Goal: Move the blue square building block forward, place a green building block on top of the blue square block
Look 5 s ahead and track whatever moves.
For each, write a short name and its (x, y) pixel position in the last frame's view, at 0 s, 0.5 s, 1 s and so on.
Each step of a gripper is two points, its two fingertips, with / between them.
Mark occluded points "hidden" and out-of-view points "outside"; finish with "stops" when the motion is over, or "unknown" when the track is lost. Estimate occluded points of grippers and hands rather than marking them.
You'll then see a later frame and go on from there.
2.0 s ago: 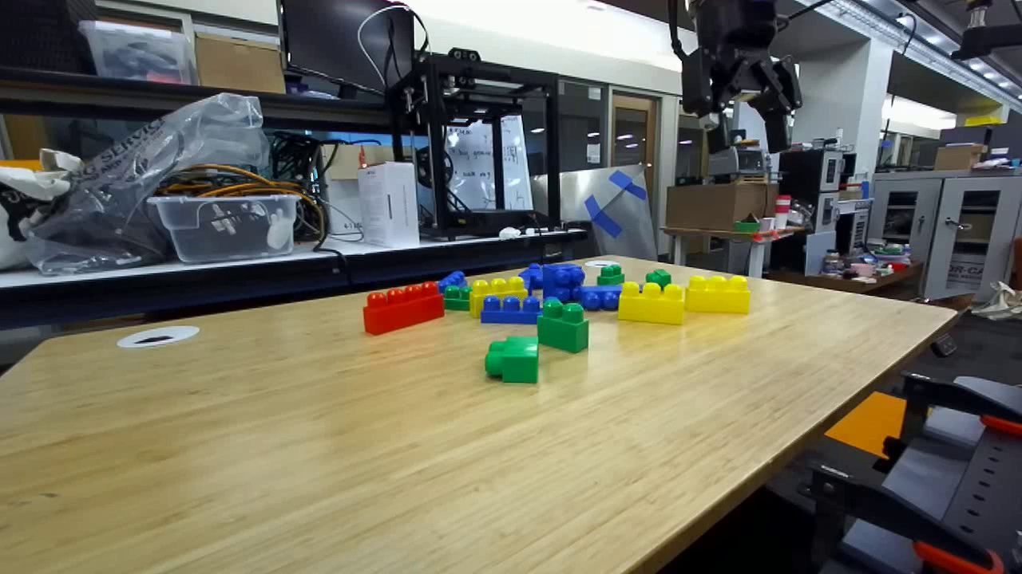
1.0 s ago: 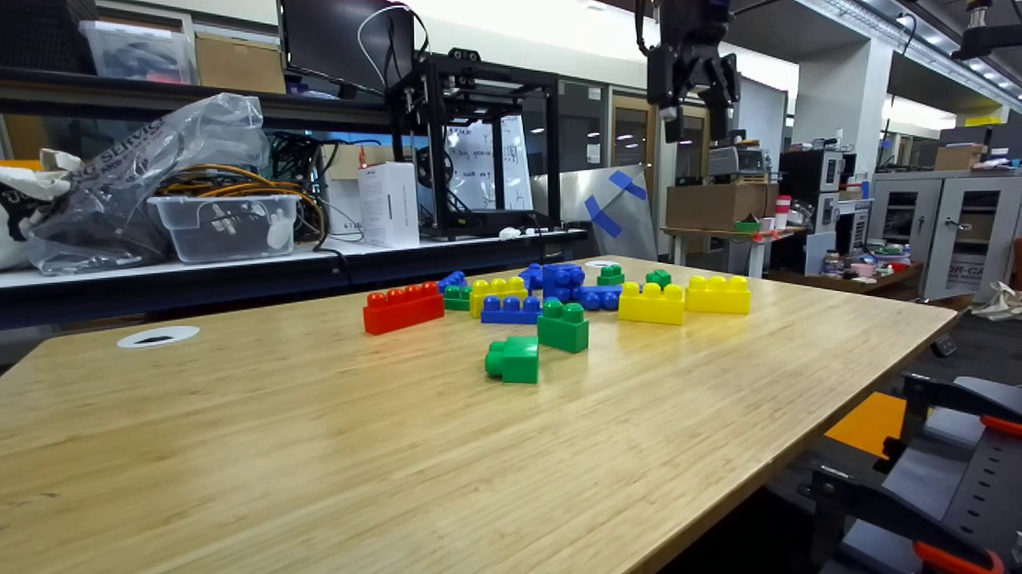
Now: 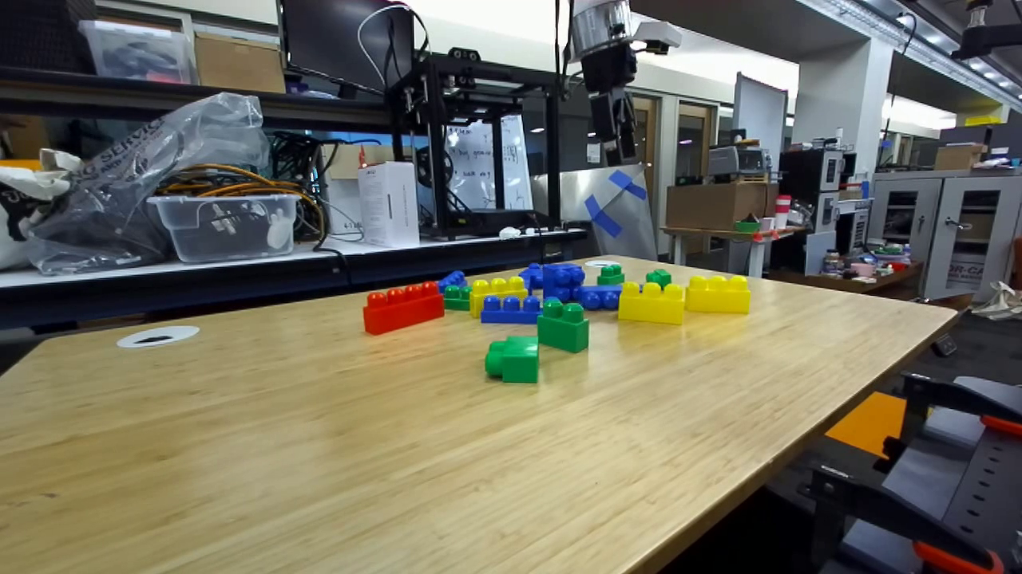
gripper: (628, 157)/(616, 165) (628, 155)/(616, 163) (615, 176)/(598, 181) (597, 205)/(575, 211) (582, 228)/(553, 231) (583, 247)/(549, 250) (580, 255)/(544, 257) (579, 257)/(542, 259) (580, 260)/(542, 263) (582, 268)/(544, 271) (578, 271)/(549, 274)

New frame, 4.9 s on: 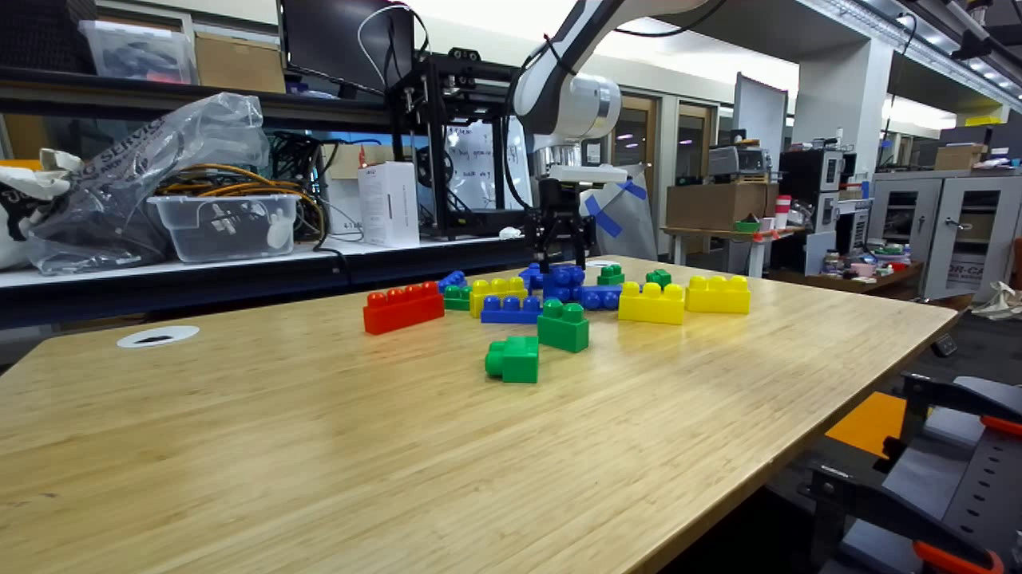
blue square building block: (560, 284) (559, 284) (569, 248) (580, 210) (620, 196) (654, 211) (683, 247) (686, 274) (691, 291) (702, 297) (706, 302)
gripper: (580, 269)/(547, 273) (576, 271)/(549, 274) (573, 237)/(547, 240) (592, 196)/(570, 198) (629, 184)/(615, 181) (659, 198)/(650, 194) (682, 230)/(676, 230) (683, 255)/(674, 258) (686, 277)/(677, 282) (701, 277)/(693, 283) (704, 283)/(697, 289)

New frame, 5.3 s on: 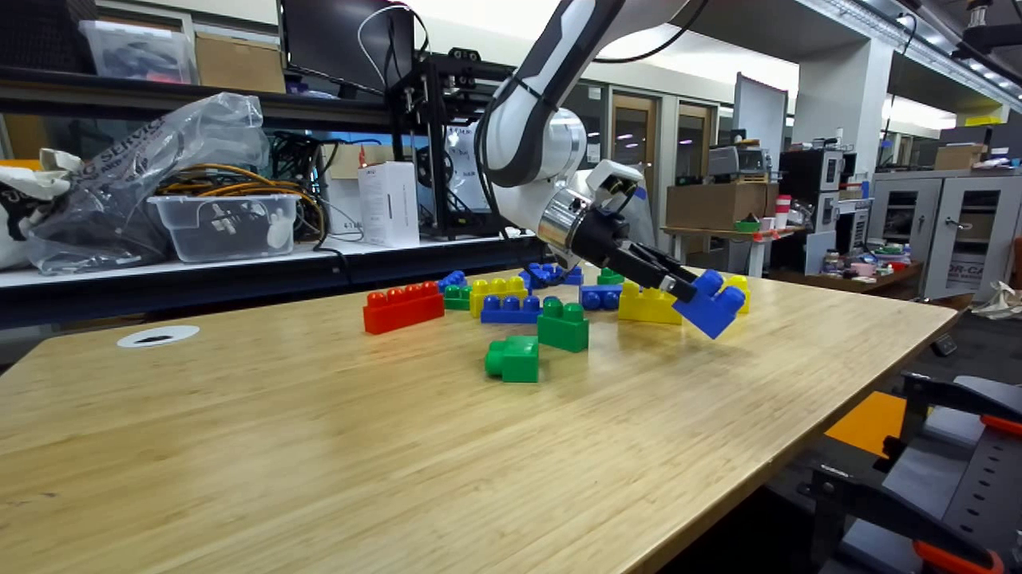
blue square building block: (709, 305) (704, 314) (700, 312) (696, 311) (693, 327) stops
gripper: (700, 290)/(693, 296) (692, 300)/(687, 308) (687, 297)/(685, 307) (683, 295)/(682, 305) (675, 292)/(672, 305) (641, 272)/(636, 285) (624, 219)/(616, 232) (611, 208)/(602, 223) (590, 226)/(575, 236) (567, 236)/(545, 242) (577, 270)/(554, 278)

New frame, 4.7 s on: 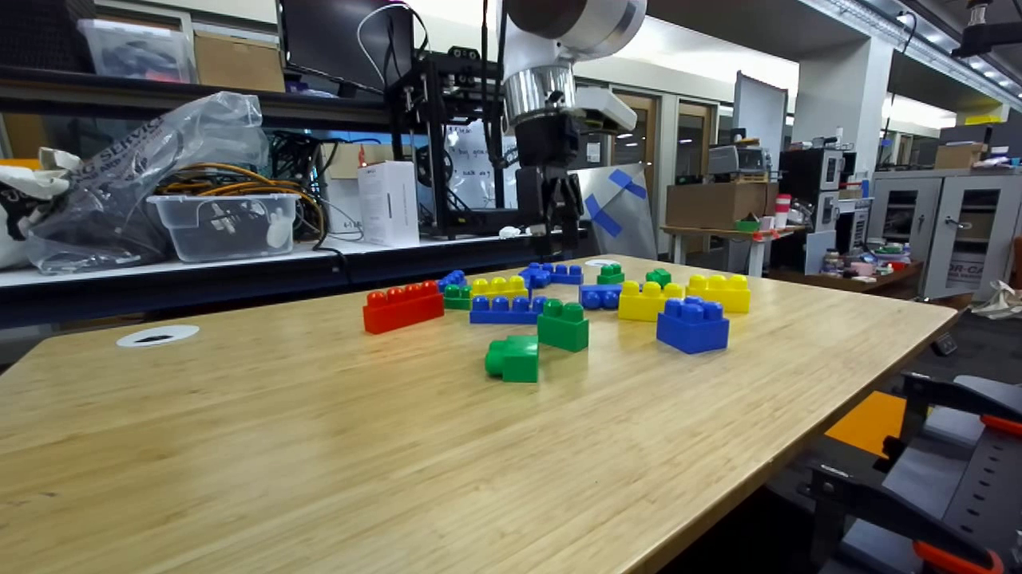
green two-stud building block: (562, 327) (562, 327) (562, 327) (562, 327) (562, 327) (562, 327) (562, 327) (561, 328) (570, 322) (588, 305) (614, 277)
gripper: (570, 248)/(547, 255) (578, 276)/(555, 284) (576, 275)/(553, 283) (580, 279)/(557, 287) (579, 292)/(556, 302) (568, 305)/(542, 317) (564, 316)/(537, 329) (557, 329)/(544, 335) (560, 329)/(549, 335) (581, 306)/(573, 313) (606, 270)/(604, 276)

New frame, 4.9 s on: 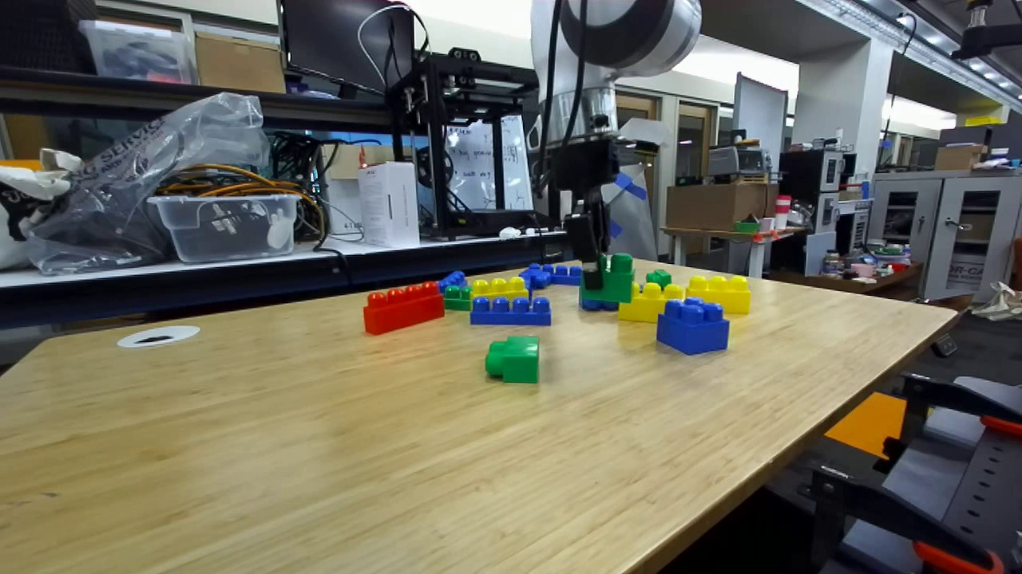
green two-stud building block: (607, 281) (635, 269) (664, 257) (688, 248) (692, 252) (693, 254) (692, 254) (688, 255) (679, 262) (678, 269) (681, 276)
gripper: (599, 279)/(594, 286) (635, 254)/(638, 259) (661, 253)/(671, 255) (671, 254)/(685, 255) (675, 260)/(691, 261) (676, 260)/(691, 260) (676, 259)/(691, 260) (670, 261)/(686, 262) (661, 269)/(678, 270) (660, 275)/(677, 277) (667, 282)/(685, 283)

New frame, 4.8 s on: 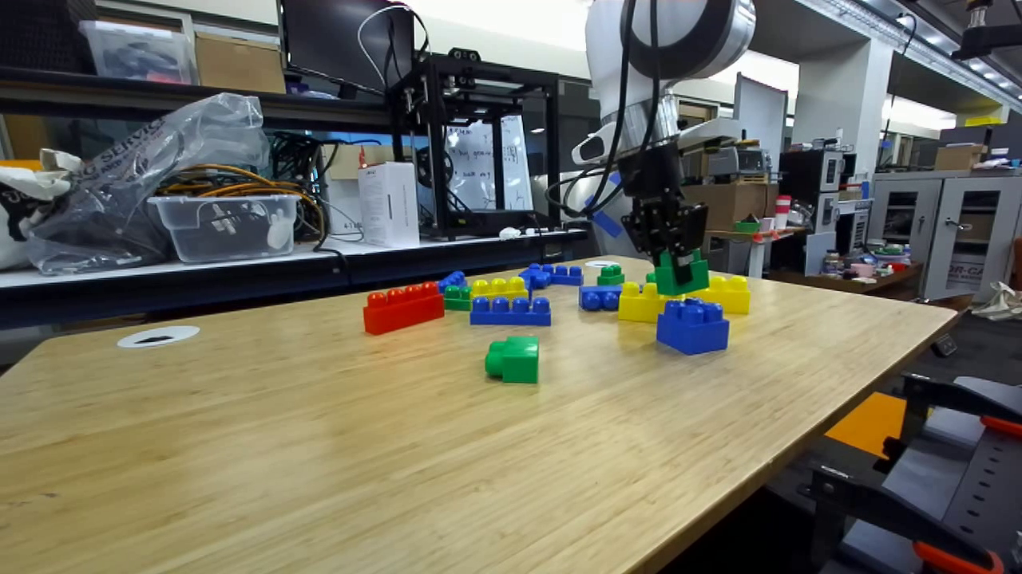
green two-stud building block: (680, 273) (681, 280) (682, 287) (678, 292) stops
gripper: (664, 279)/(682, 280) (667, 286)/(685, 288) (665, 292)/(682, 294) (661, 299)/(679, 302) (655, 299)/(673, 303) (653, 298)/(672, 303) (640, 288)/(682, 298) (631, 270)/(674, 282) (619, 249)/(645, 261) (618, 242)/(614, 249) (624, 234)/(596, 236)

